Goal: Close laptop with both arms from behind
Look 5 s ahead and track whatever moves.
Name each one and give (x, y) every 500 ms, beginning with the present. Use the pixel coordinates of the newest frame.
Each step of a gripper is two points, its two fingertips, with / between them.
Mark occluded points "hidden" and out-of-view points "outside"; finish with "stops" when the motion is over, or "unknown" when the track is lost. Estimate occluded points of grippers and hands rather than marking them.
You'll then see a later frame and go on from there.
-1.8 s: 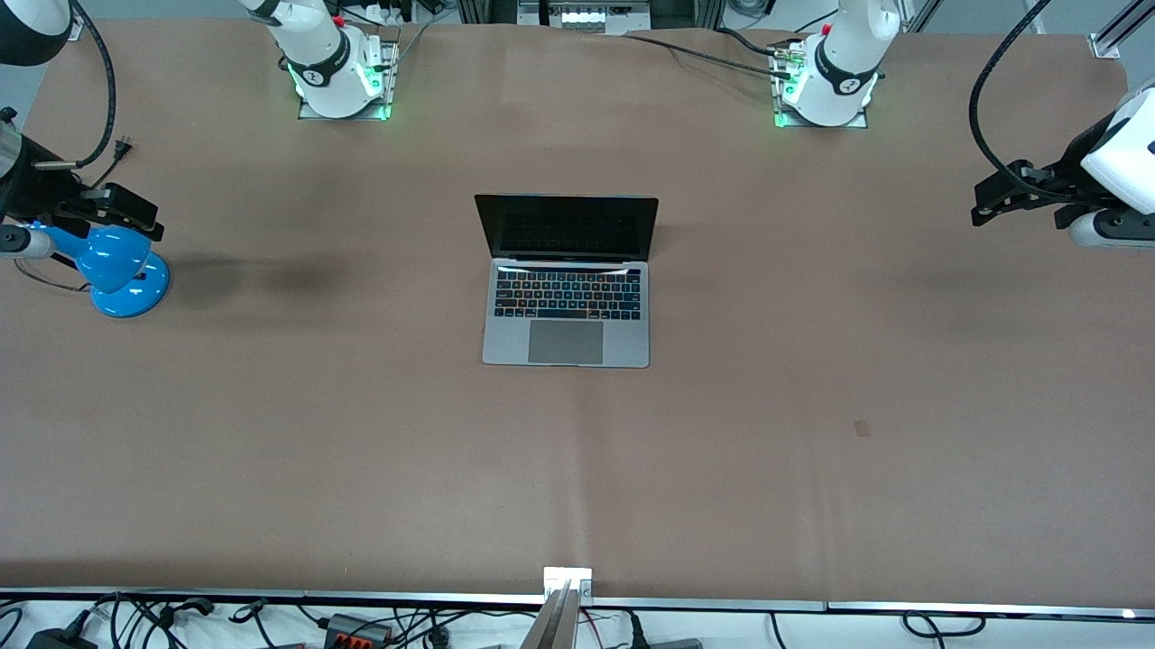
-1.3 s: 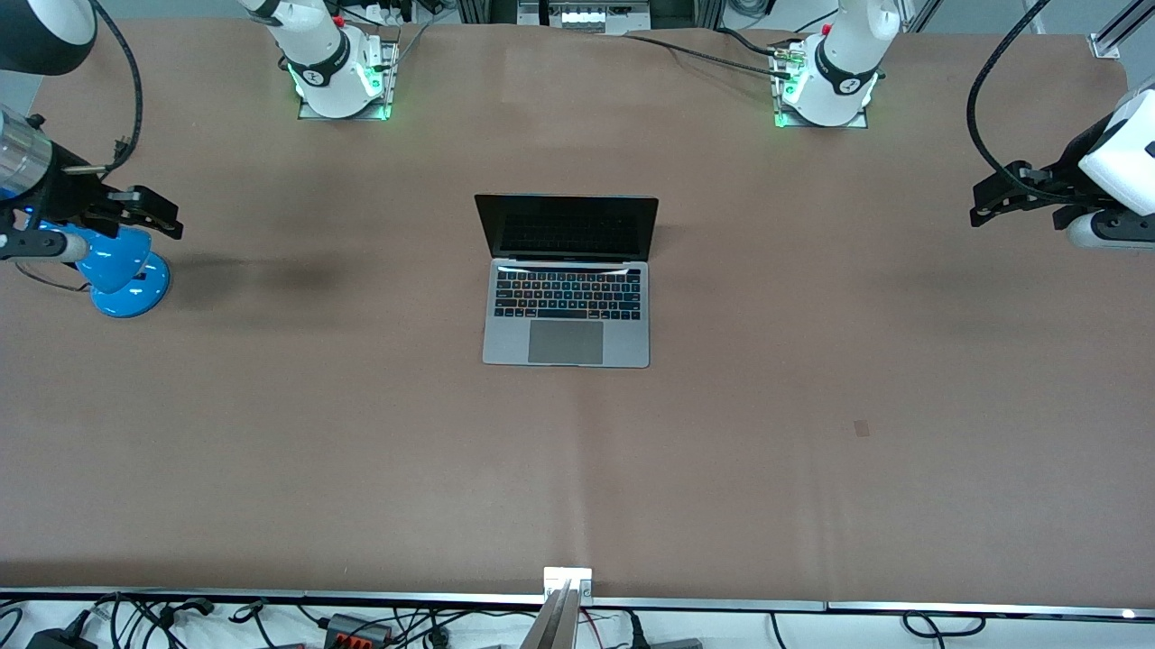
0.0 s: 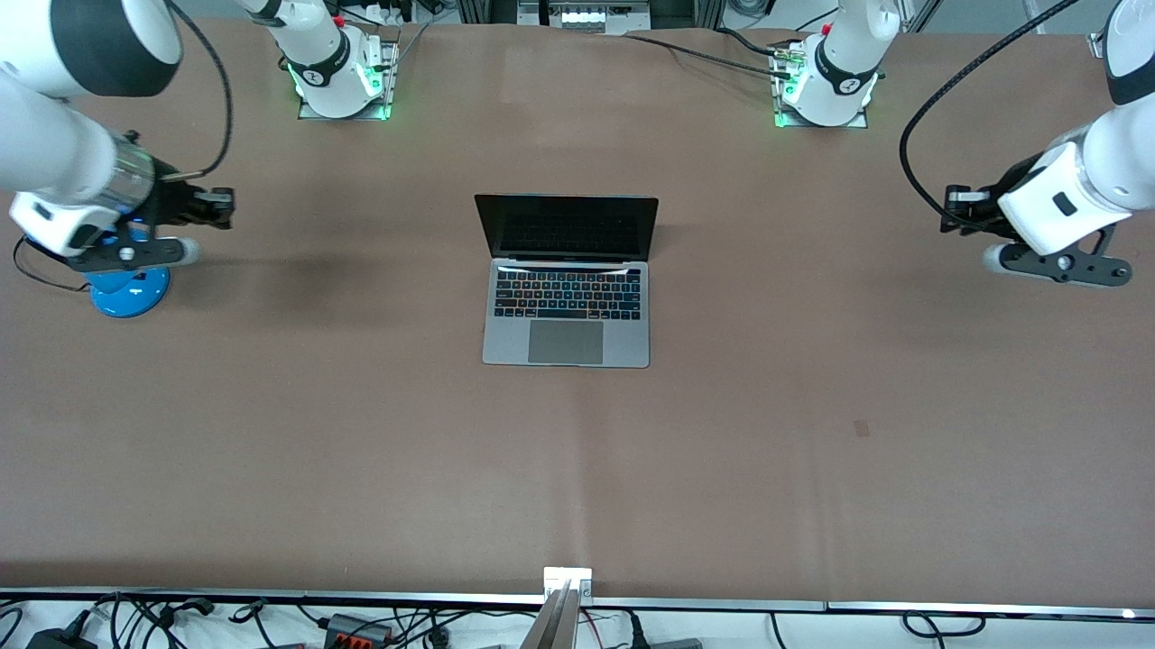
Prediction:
silver laptop: (567, 281) (567, 281) (567, 281) (567, 281) (567, 281) (567, 282) (567, 283) (567, 288) (567, 302) (567, 311) (567, 312)
robot's left gripper: (941, 225)/(960, 228) (904, 199)/(905, 199) (789, 154)/(790, 154) (730, 113)/(731, 113) (662, 106)/(663, 107) (626, 108)/(627, 108) (626, 146)/(627, 146) (624, 199)/(624, 200) (631, 243)/(632, 243) (618, 275)/(618, 275) (618, 315)/(618, 315)
robot's right gripper: (227, 223)/(228, 223) (298, 200)/(298, 200) (374, 181)/(375, 181) (448, 166)/(448, 165) (482, 171)/(483, 171) (489, 178)/(489, 177) (492, 189)/(493, 189) (499, 200)/(500, 199) (505, 220)/(505, 220) (509, 252)/(509, 252) (503, 297)/(503, 297)

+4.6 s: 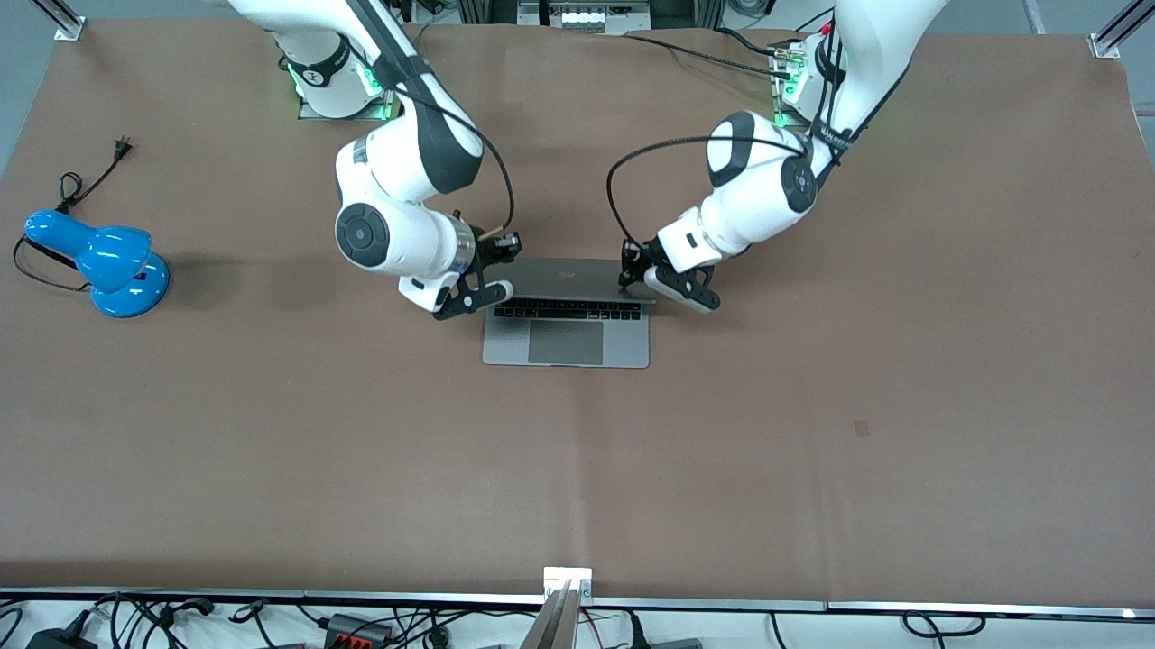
robot's left gripper: (618, 281)/(619, 281) (618, 321)/(618, 322) (614, 336)/(615, 336) (614, 340)/(615, 341) (635, 348)/(636, 349) (673, 340)/(674, 340) (738, 332)/(742, 334) (784, 305)/(827, 321) (800, 277)/(858, 299) (879, 267)/(952, 289) (890, 278)/(965, 296)
robot's right gripper: (508, 258)/(508, 257) (503, 304)/(504, 304) (508, 331)/(508, 331) (510, 333)/(510, 332) (502, 341)/(502, 341) (430, 336)/(431, 335) (380, 324)/(380, 324) (355, 316)/(365, 315) (292, 315)/(344, 314) (189, 313)/(254, 319) (140, 330)/(199, 339)

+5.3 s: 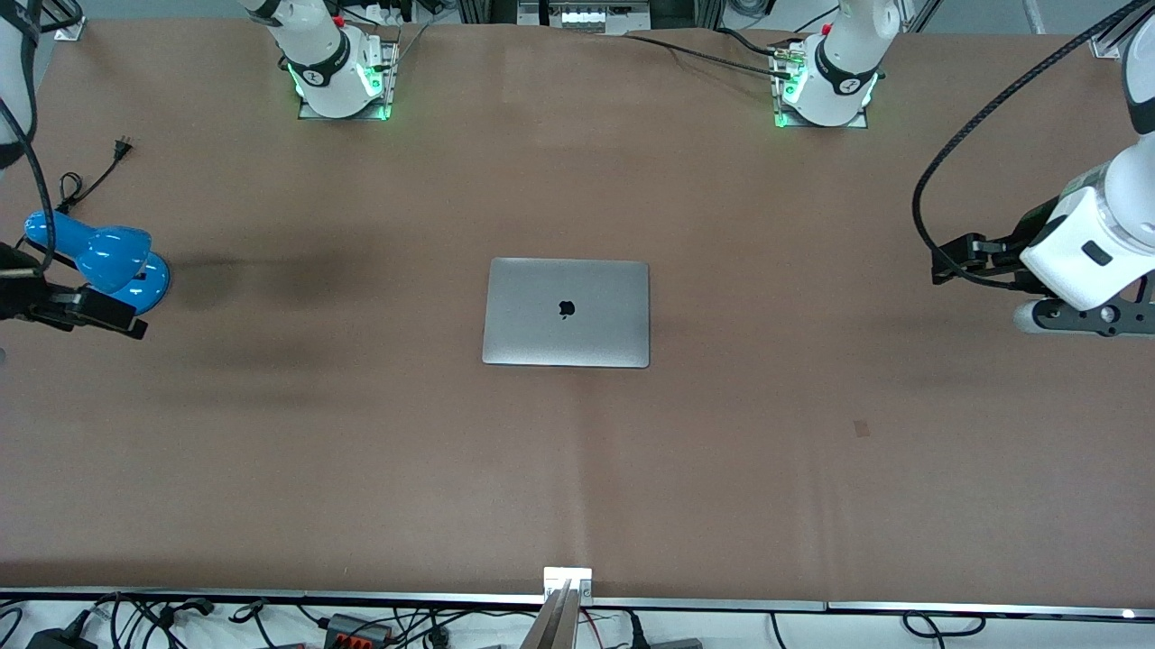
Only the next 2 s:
robot's left gripper: (936, 276)/(1013, 279) (942, 254)/(1016, 252) (936, 243)/(1009, 240) stops
robot's right gripper: (76, 324)/(141, 332) (74, 308)/(142, 313) (92, 264)/(158, 267) (88, 226)/(156, 228) (90, 225)/(157, 228)

